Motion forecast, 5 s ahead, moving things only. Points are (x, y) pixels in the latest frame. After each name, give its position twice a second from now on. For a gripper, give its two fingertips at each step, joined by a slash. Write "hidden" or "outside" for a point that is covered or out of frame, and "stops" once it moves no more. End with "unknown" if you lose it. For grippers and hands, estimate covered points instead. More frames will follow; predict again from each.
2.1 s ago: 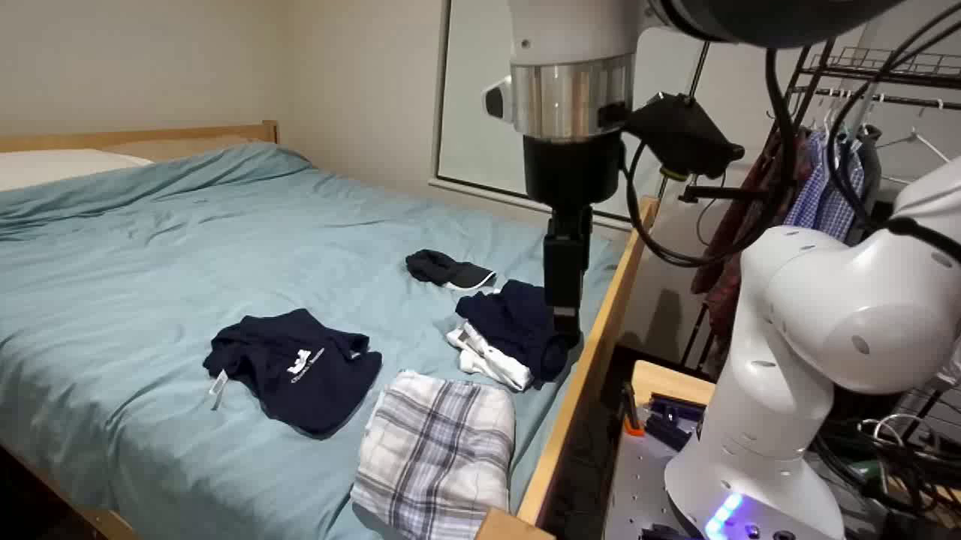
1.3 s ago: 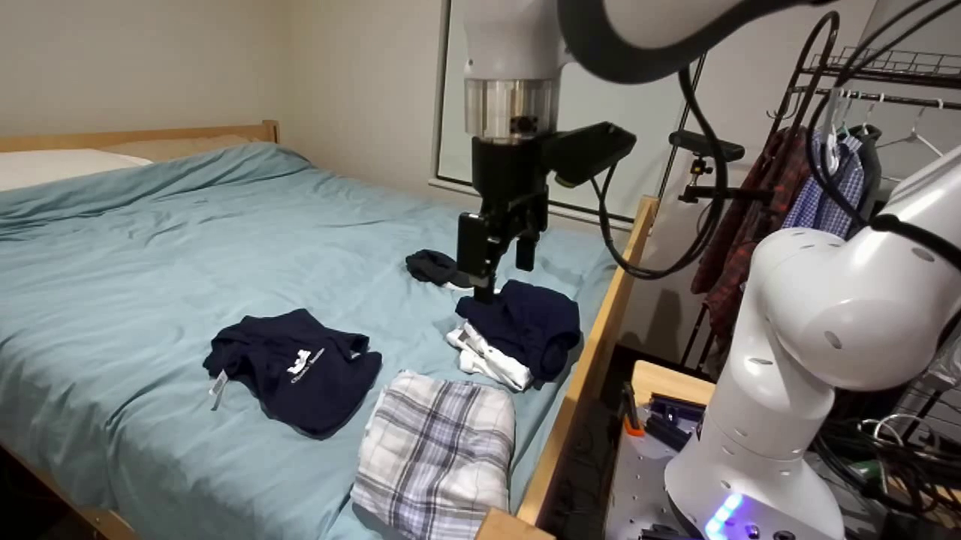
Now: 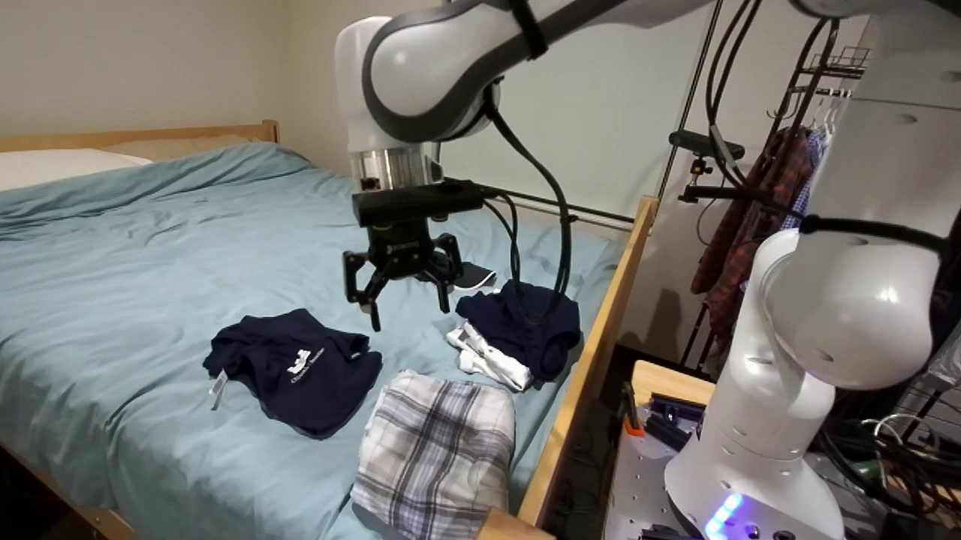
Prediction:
white and gray plaid garment: (437, 453) (437, 453) (437, 453) (437, 453) (437, 453) (437, 453) (438, 453) (440, 454) (432, 450) (395, 414) (356, 349)
gripper: (443, 311)/(381, 327) (410, 355)/(352, 378) (407, 368)/(355, 399) (381, 365)/(327, 395) (387, 373)/(336, 401) (405, 397)/(359, 426) (414, 405)/(374, 433) (414, 422)/(396, 436) (398, 417)/(393, 420) (370, 359)/(366, 362) (346, 290)/(341, 291)

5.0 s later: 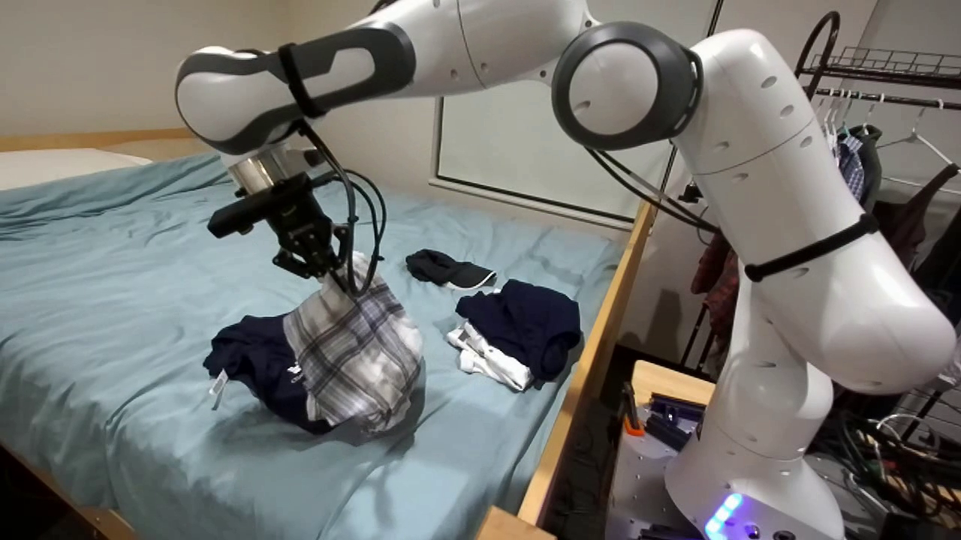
white and gray plaid garment: (356, 349) (336, 335) (328, 331) (321, 338) (312, 352) (306, 365) stops
gripper: (346, 290)/(341, 291) (322, 265)/(317, 266) (313, 260)/(309, 261) (291, 256)/(286, 258) (298, 253)/(273, 264) (323, 247)/(278, 274) (340, 269)/(287, 299) (351, 363)/(297, 385) (363, 419)/(312, 428) (379, 426)/(330, 421) (414, 396)/(362, 394)

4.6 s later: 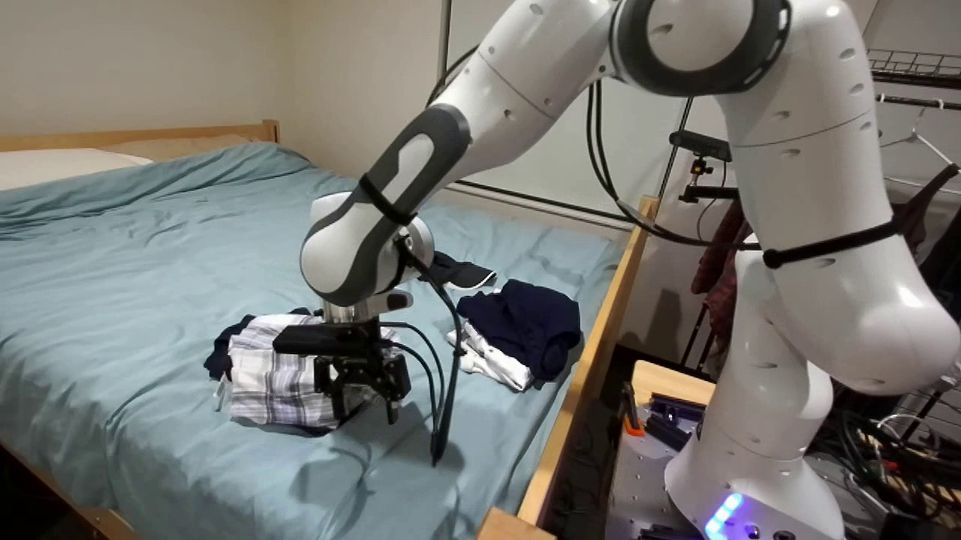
white and gray plaid garment: (303, 369) (303, 370) (303, 368) (302, 366) (298, 366) (298, 367) (304, 365) (311, 361) (334, 336) (329, 324) (312, 317)
gripper: (392, 421)/(344, 417) (410, 393)/(359, 389) (409, 395)/(368, 377) (395, 379)/(357, 354) (381, 372)/(344, 344) (374, 375)/(353, 359) (365, 369)/(361, 367) (379, 337)/(376, 336) (387, 253)/(383, 252) (388, 186)/(385, 186) (355, 166)/(352, 166)

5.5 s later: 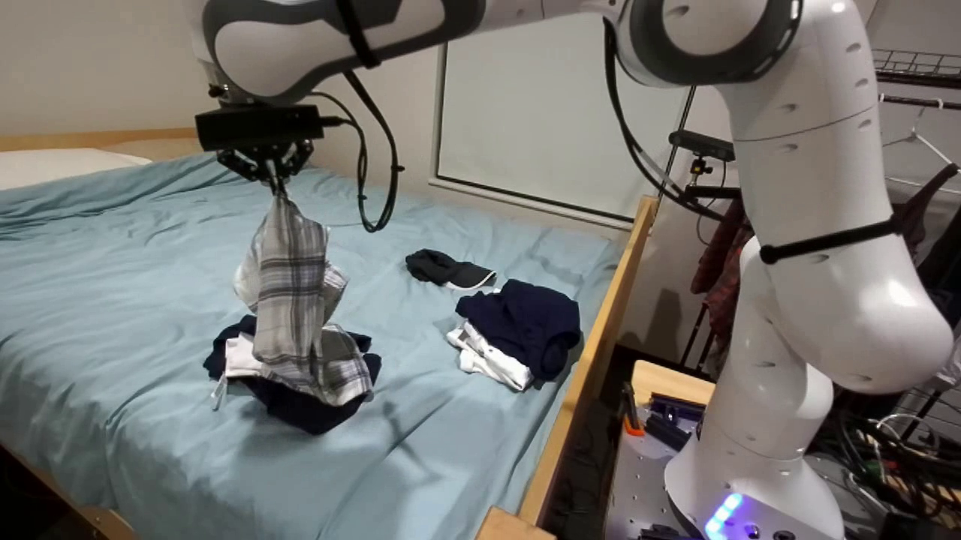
white and gray plaid garment: (294, 310) (270, 325) (245, 340) (223, 355) (235, 363) (249, 374) (279, 385) (333, 384) (356, 390) (365, 393) (365, 393)
gripper: (284, 193)/(280, 194) (197, 207)/(193, 207) (172, 237)/(167, 238) (188, 260)/(183, 261) (220, 282)/(216, 282) (262, 302)/(259, 302) (326, 333)/(323, 332) (449, 346)/(446, 347) (532, 333)/(509, 337) (523, 330)/(474, 346) (512, 278)/(464, 305)

